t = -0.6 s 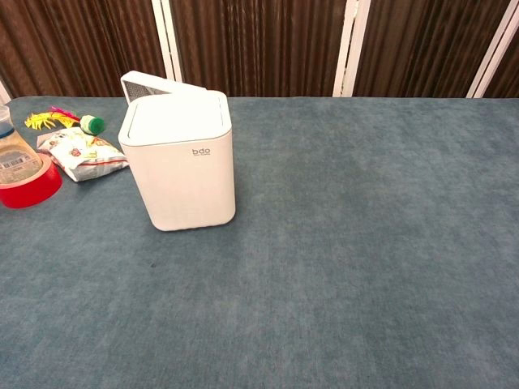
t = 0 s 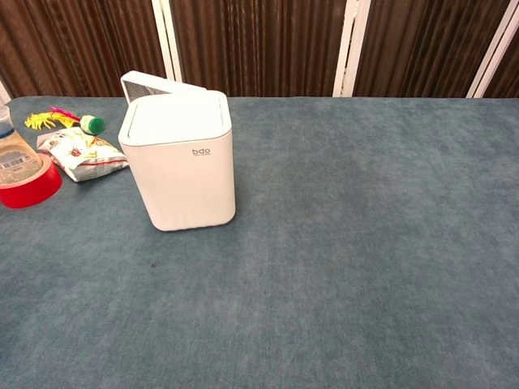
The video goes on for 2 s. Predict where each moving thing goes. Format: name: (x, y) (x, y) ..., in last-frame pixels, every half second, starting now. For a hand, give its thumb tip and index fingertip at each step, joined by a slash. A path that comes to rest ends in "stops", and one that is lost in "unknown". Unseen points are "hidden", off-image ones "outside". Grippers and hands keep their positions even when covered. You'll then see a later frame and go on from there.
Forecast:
left robot hand: outside (84, 177)/(127, 100) (149, 175)/(182, 115) (156, 190)/(192, 128) (151, 190)/(191, 127)

